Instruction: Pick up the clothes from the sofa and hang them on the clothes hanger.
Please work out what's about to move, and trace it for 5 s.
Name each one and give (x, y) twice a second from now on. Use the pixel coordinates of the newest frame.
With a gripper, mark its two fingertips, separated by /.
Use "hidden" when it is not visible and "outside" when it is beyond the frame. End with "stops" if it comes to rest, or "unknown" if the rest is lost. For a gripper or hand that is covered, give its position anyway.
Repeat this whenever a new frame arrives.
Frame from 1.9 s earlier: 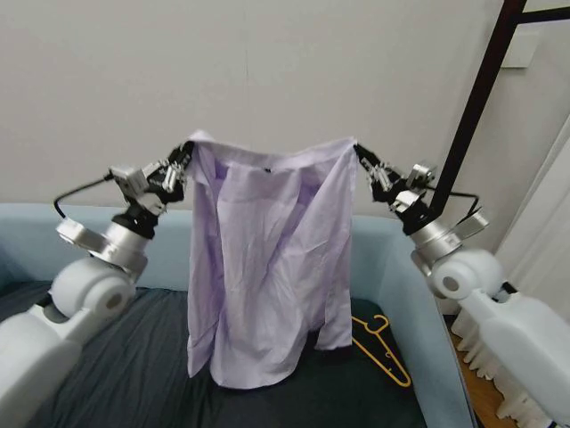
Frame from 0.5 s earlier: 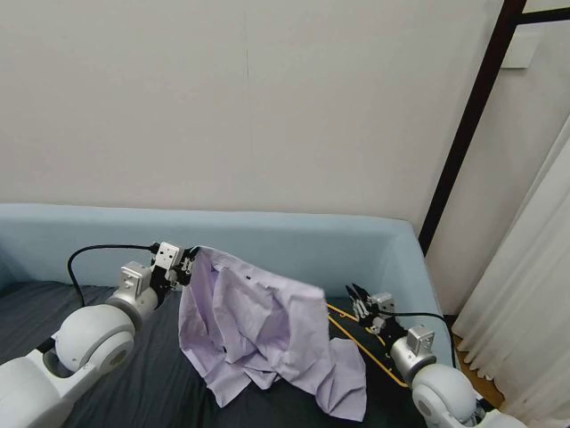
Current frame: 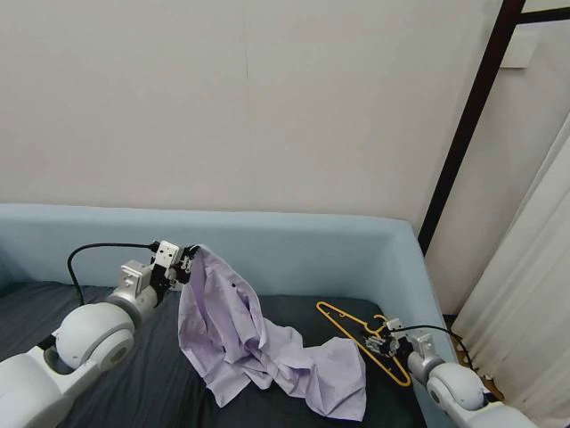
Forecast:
lavender shirt: (262, 346) (262, 344) (262, 344) (262, 344) (262, 344) (262, 344) (262, 344) (263, 343) (265, 342) (268, 341) (268, 330)
orange clothes hanger: (366, 339) (366, 339) (366, 339) (366, 338) (363, 333) (341, 321) (319, 309) (301, 299) (297, 294) (293, 290) (293, 275)
robot's left gripper: (195, 247)/(195, 247) (192, 243)/(192, 243) (193, 243)/(193, 243) (194, 244)/(194, 244) (194, 243)/(194, 243) (198, 242)/(199, 242) (197, 241)/(197, 241) (204, 242)/(205, 242) (212, 252)/(213, 253) (238, 281)/(238, 281) (257, 317)/(257, 317)
robot's right gripper: (381, 323)/(362, 330) (391, 326)/(368, 335) (393, 338)/(374, 344) (385, 346)/(380, 348) (389, 330)/(388, 330) (384, 279)/(383, 280) (351, 301)/(350, 303) (336, 304)/(334, 306) (323, 300)/(321, 301) (321, 297)/(320, 298) (324, 275)/(322, 276)

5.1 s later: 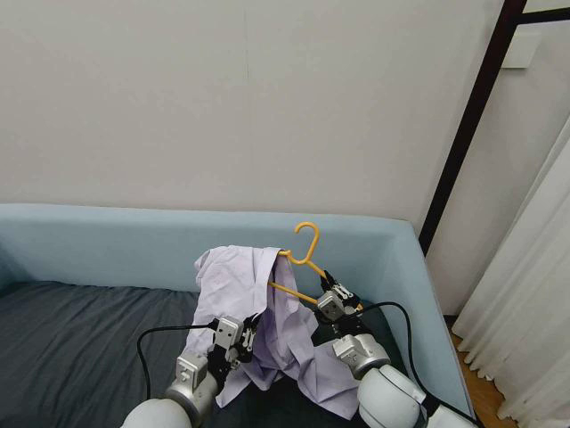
lavender shirt: (268, 328) (270, 325) (271, 327) (272, 322) (268, 325) (267, 324) (271, 320) (267, 321) (259, 328) (252, 333) (254, 335)
orange clothes hanger: (293, 271) (291, 270) (293, 278) (300, 276) (295, 282) (293, 281) (298, 272) (292, 270) (272, 271) (260, 277) (261, 279)
robot's left gripper: (257, 315)/(257, 315) (276, 292)/(277, 292) (276, 288)/(276, 288) (261, 288)/(262, 288) (273, 278)/(273, 278) (277, 286)/(277, 286) (256, 303)/(267, 307) (204, 248)/(236, 266) (203, 234)/(218, 267) (204, 247)/(213, 279) (218, 268)/(220, 287)
robot's right gripper: (325, 274)/(324, 275) (323, 272)/(322, 273) (316, 280)/(315, 281) (330, 277)/(329, 278) (322, 286)/(320, 287) (320, 284)/(319, 285) (328, 274)/(326, 276) (323, 271)/(322, 273) (293, 268)/(292, 269) (285, 271)/(284, 273) (288, 271)/(287, 273)

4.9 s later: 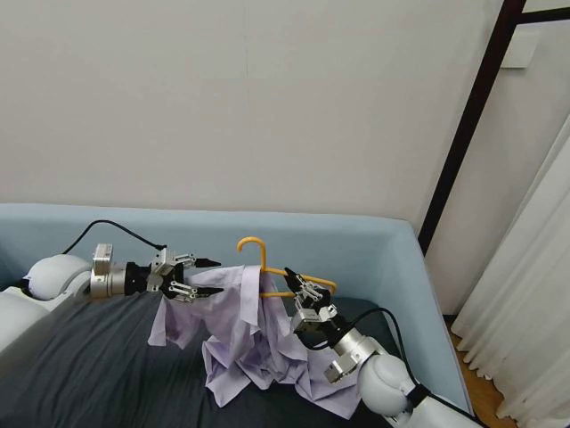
lavender shirt: (254, 335) (254, 334) (254, 333) (254, 330) (251, 317) (251, 315) (251, 315) (253, 313) (266, 304) (276, 292) (270, 285)
orange clothes hanger: (261, 279) (261, 277) (261, 274) (260, 266) (260, 240) (257, 235) (257, 233) (260, 233) (261, 230) (264, 235) (262, 237)
robot's left gripper: (218, 266)/(220, 288) (225, 279)/(225, 283) (224, 281)/(224, 283) (227, 275)/(227, 277) (226, 246)/(227, 248) (224, 246)/(225, 248) (224, 246)/(225, 248) (227, 246)/(228, 248) (228, 245)/(229, 247) (230, 248)/(231, 249) (228, 250)/(229, 252)
robot's right gripper: (288, 272)/(287, 273) (287, 269)/(286, 271) (288, 262)/(287, 263) (298, 258)/(278, 274) (318, 305)/(288, 317) (296, 311)/(271, 314) (280, 310)/(271, 312) (285, 298)/(285, 298) (333, 241)/(333, 240) (345, 205)/(345, 205) (326, 189)/(326, 189)

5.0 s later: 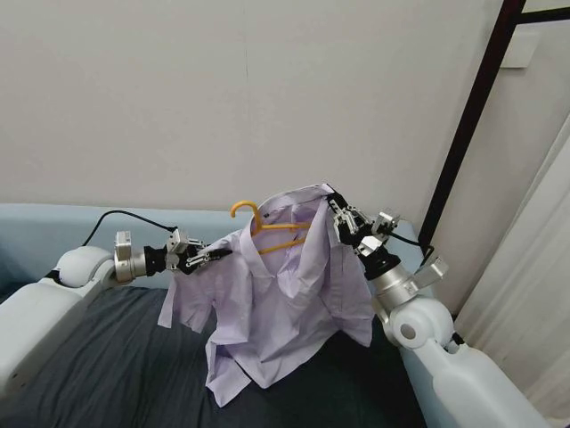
lavender shirt: (270, 285) (281, 302) (274, 306) (269, 303) (261, 303) (284, 322) (299, 335) (300, 339) (301, 341) (302, 326) (309, 304)
orange clothes hanger: (262, 237) (277, 235) (271, 237) (258, 231) (252, 236) (292, 267) (317, 288) (318, 296) (320, 300) (320, 280) (326, 243)
robot's left gripper: (228, 250)/(229, 252) (246, 249)/(247, 251) (238, 249)/(238, 251) (219, 242)/(220, 244) (215, 245)/(215, 247) (253, 280)/(253, 283) (284, 279)/(284, 282) (280, 286)/(279, 289) (282, 291)/(281, 294) (273, 244)/(270, 260) (234, 201)/(251, 225)
robot's right gripper: (326, 189)/(326, 189) (293, 261)/(293, 261) (288, 292)/(287, 292) (306, 310)/(296, 326) (346, 244)/(327, 277) (354, 270)/(341, 306) (367, 290)/(360, 319) (365, 318)/(365, 329) (364, 324)/(364, 325) (366, 313)/(366, 314) (363, 289)/(362, 290)

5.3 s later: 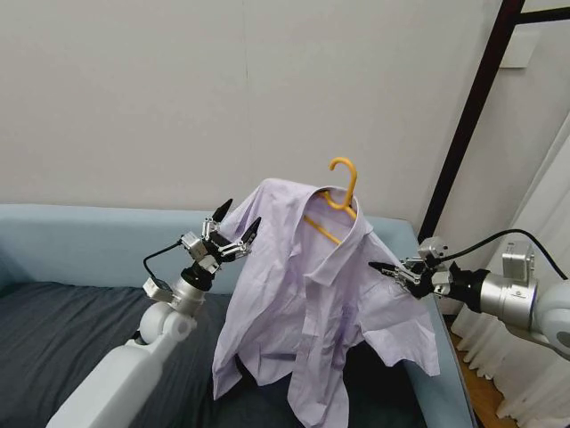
lavender shirt: (317, 290) (342, 292) (367, 269) (355, 247) (325, 238) (311, 233) (309, 230) (312, 236) (316, 237) (320, 236) (324, 232)
orange clothes hanger: (335, 216) (346, 212) (366, 176) (351, 159) (314, 152) (296, 143) (293, 139) (296, 146) (300, 150) (305, 148) (310, 143)
robot's left gripper: (232, 202)/(258, 220) (238, 228)/(268, 240) (272, 241)/(305, 253) (280, 240)/(312, 251) (271, 224)/(303, 230) (236, 198)/(267, 200) (251, 190)/(280, 192) (261, 178)/(274, 179) (273, 158)/(273, 158) (276, 176)/(278, 176) (258, 192)/(278, 194)
robot's right gripper: (372, 265)/(372, 265) (385, 257)/(384, 257) (402, 232)/(401, 232) (387, 203)/(386, 203) (341, 186)/(340, 187) (337, 179)/(336, 180) (333, 179)/(332, 179) (335, 186)/(335, 186) (341, 187)/(340, 188) (344, 185)/(343, 185) (348, 181)/(347, 181)

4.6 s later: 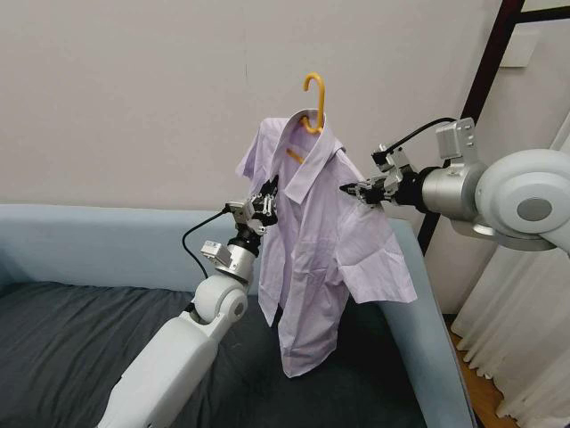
lavender shirt: (321, 236) (325, 231) (348, 221) (372, 206) (404, 178) (463, 166) (486, 173) (490, 172) (486, 163) (481, 166) (473, 168)
orange clothes hanger: (306, 147) (311, 142) (339, 128) (371, 110) (426, 74) (489, 47) (527, 54) (529, 51) (537, 48) (525, 48) (522, 56)
robot's left gripper: (271, 179)/(275, 179) (255, 195)/(276, 197) (173, 287)/(207, 276) (175, 289)/(210, 278) (166, 289)/(202, 277) (167, 289)/(203, 277) (162, 291)/(199, 278) (150, 289)/(188, 276) (151, 289)/(188, 275) (152, 290)/(188, 276) (141, 294)/(178, 279)
robot's right gripper: (346, 183)/(345, 184) (349, 181)/(349, 181) (375, 174)/(374, 174) (402, 148)/(401, 148) (446, 115)/(445, 115) (521, 84)/(520, 85) (546, 106)/(545, 106) (535, 100)/(533, 100) (542, 88)/(540, 88) (528, 86)/(527, 86) (520, 96)/(518, 96)

